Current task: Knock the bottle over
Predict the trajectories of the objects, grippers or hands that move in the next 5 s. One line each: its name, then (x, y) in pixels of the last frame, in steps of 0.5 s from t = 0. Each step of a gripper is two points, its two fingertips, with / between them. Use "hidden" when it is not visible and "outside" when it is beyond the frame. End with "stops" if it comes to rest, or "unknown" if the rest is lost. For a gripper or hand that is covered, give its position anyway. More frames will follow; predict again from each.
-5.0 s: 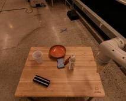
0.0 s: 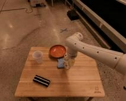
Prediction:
white plastic bottle: (67, 62) (67, 62) (67, 62) (67, 62) (67, 62) (67, 62) (68, 61) (68, 61) (68, 61) (68, 61) (71, 60)
robot's right gripper: (70, 65)/(67, 56) (68, 64)/(65, 54) (65, 62)/(62, 53) (63, 61)/(60, 52) (62, 61)/(59, 52) (61, 60)/(58, 51) (59, 59)/(56, 51) (58, 59)/(55, 51) (55, 59)/(52, 51) (59, 58)/(57, 50) (67, 57)/(66, 49)

